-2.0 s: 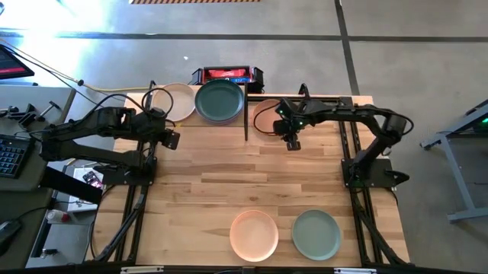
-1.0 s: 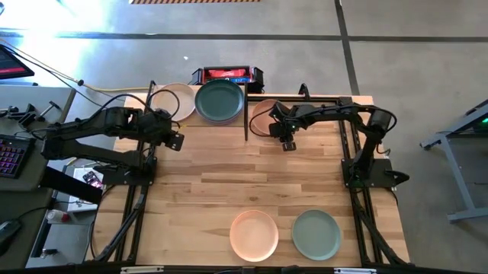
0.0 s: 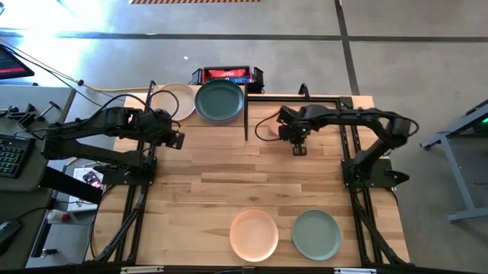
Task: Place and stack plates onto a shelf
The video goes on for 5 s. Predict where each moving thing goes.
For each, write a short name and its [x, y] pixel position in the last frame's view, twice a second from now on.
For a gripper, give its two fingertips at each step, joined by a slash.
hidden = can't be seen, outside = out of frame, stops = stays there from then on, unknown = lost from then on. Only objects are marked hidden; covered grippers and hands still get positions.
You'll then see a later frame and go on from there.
terracotta pink plate: [287, 122] [294, 131] [272, 149] [251, 166] [230, 184] [223, 180] [223, 177] [223, 178] [222, 178] [217, 165] [209, 142]
robot's left gripper: [175, 139]/[179, 140] [175, 142]/[179, 143] [176, 153]/[181, 154] [181, 160]/[186, 162] [191, 165]/[196, 167] [197, 165]/[202, 166] [202, 169]/[207, 170] [204, 169]/[206, 170] [205, 167]/[205, 167] [203, 163]/[203, 163] [191, 143]/[191, 143]
robot's right gripper: [291, 141]/[291, 141] [296, 148]/[296, 148] [294, 176]/[294, 176] [276, 198]/[276, 198] [248, 203]/[248, 203] [238, 198]/[238, 198] [239, 196]/[239, 196] [239, 196]/[239, 196] [238, 197]/[238, 197] [244, 199]/[241, 192] [253, 181]/[251, 175]

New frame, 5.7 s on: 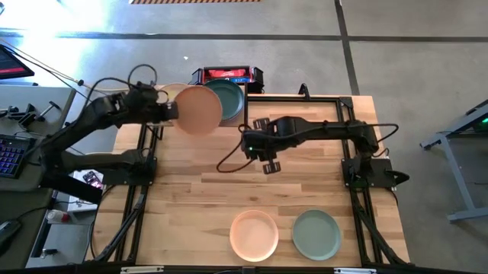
terracotta pink plate: [197, 110] [174, 92] [170, 93] [172, 95] [175, 98] stops
robot's left gripper: [175, 113]/[175, 113] [148, 97]/[148, 97] [145, 96]/[146, 96] [150, 97]/[150, 97] [153, 99]/[153, 99] [152, 102]/[156, 101] [160, 109]/[164, 109] [160, 111]/[164, 111] [162, 112]/[166, 112] [162, 131]/[166, 132] [161, 121]/[165, 121]
robot's right gripper: [260, 152]/[259, 145] [261, 142]/[260, 136] [264, 139]/[263, 133] [264, 141]/[263, 135] [266, 142]/[264, 136] [266, 141]/[264, 136] [265, 142]/[264, 137] stops

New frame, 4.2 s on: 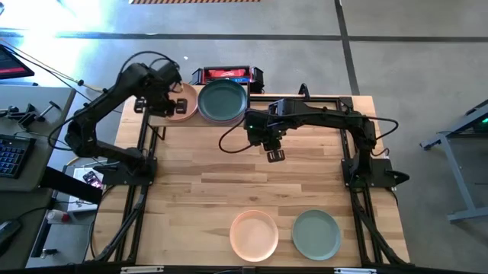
robot's left gripper: [166, 117]/[170, 117] [159, 128]/[163, 128] [162, 121]/[166, 121] [163, 123]/[167, 123] [163, 118]/[167, 118] [165, 119]/[169, 119] [166, 114]/[170, 115] [171, 120]/[174, 121] [176, 144]/[179, 146] [185, 162]/[187, 165] [194, 171]/[195, 174]
robot's right gripper: [266, 146]/[265, 140] [265, 146]/[264, 140] [265, 146]/[264, 140] [265, 146]/[264, 140] [263, 146]/[262, 140] [263, 146]/[262, 140] [265, 146]/[264, 140] [270, 156]/[270, 150] [272, 182]/[272, 176] [282, 208]/[282, 201] [289, 214]/[288, 207]

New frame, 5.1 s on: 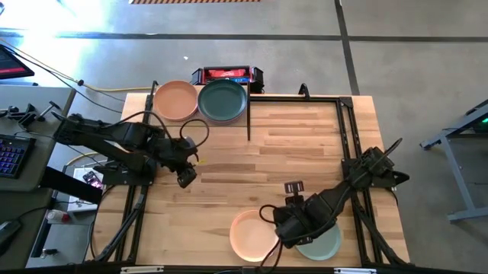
sage green plate: [316, 234] [316, 234] [316, 234] [317, 235] [316, 235] [313, 233] [308, 218] [284, 196] [265, 172] [260, 164] [258, 161]
robot's left gripper: [194, 172]/[196, 175] [196, 173]/[198, 176] [196, 171]/[198, 174] [197, 169]/[199, 171] [197, 167]/[200, 170] [200, 165]/[203, 167] [205, 160]/[208, 162] [205, 157]/[209, 160] [224, 159]/[228, 163] [231, 159]/[236, 162] [233, 152]/[238, 155]
robot's right gripper: [290, 213]/[289, 206] [300, 210]/[298, 203] [307, 214]/[305, 209] [306, 215]/[304, 210] [306, 214]/[304, 209] [303, 212]/[303, 212] [306, 199]/[306, 199] [289, 174]/[289, 174] [275, 150]/[275, 150] [275, 143]/[275, 143] [272, 143]/[272, 143]

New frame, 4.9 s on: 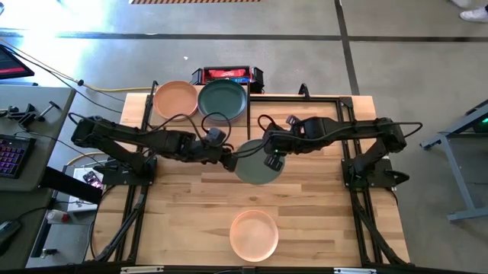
sage green plate: [258, 161] [255, 162] [253, 164] [241, 153] [213, 125] [186, 98] [168, 87] [169, 90] [173, 94] [176, 97] [176, 97]
robot's left gripper: [233, 152]/[238, 155] [234, 152]/[237, 154] [235, 155]/[236, 156] [226, 149]/[227, 150] [194, 128]/[195, 128] [164, 101]/[165, 101] [148, 95]/[149, 94] [152, 97]/[154, 96] [155, 100]/[156, 100] [156, 103]/[160, 101] [160, 110]/[166, 108]
robot's right gripper: [273, 143]/[273, 143] [268, 143]/[268, 143] [268, 147]/[268, 147] [264, 147]/[267, 142] [260, 143]/[264, 136] [261, 142]/[264, 135] [265, 135]/[268, 128] [268, 134]/[270, 127] [270, 134]/[273, 127] stops

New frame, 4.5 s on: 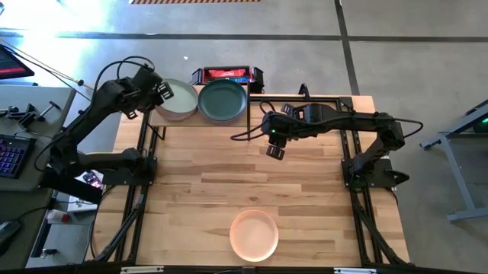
robot's left gripper: [156, 103]/[160, 101] [160, 110]/[166, 108] [160, 114]/[165, 112] [161, 112]/[166, 110] [161, 114]/[167, 113] [162, 117]/[168, 116] [165, 118]/[170, 117] [166, 126]/[172, 125] [182, 144]/[187, 146] [181, 164]/[184, 168] [180, 174]/[183, 178]
robot's right gripper: [270, 137]/[273, 130] [270, 137]/[273, 130] [270, 137]/[272, 130] [270, 139]/[272, 132] [271, 140]/[273, 133] [271, 148]/[272, 141] [271, 148]/[272, 141] [274, 157]/[275, 150] [266, 181]/[269, 174] [262, 208]/[264, 200] [259, 217]/[259, 209]

